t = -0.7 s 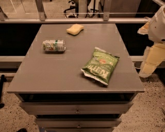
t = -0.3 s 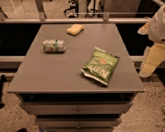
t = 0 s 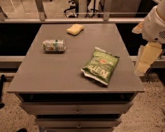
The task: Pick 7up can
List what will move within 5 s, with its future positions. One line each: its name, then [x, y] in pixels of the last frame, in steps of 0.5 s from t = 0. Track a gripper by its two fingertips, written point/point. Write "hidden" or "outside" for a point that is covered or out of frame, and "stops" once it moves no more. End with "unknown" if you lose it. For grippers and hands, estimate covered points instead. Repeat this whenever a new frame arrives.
7up can: [54, 46] [54, 46] [54, 46] [54, 46] [54, 46] [54, 46] [54, 46] [54, 46] [54, 46] [54, 46] [54, 42]
robot gripper: [139, 74]/[134, 31] [113, 67]/[111, 30] [97, 61]/[98, 29] [87, 56]/[89, 27] [76, 53]/[80, 27] [65, 50]/[70, 27] [53, 48]/[60, 27] [50, 51]/[56, 31] [48, 53]/[53, 34] [50, 53]/[53, 39] [50, 48]/[54, 38]

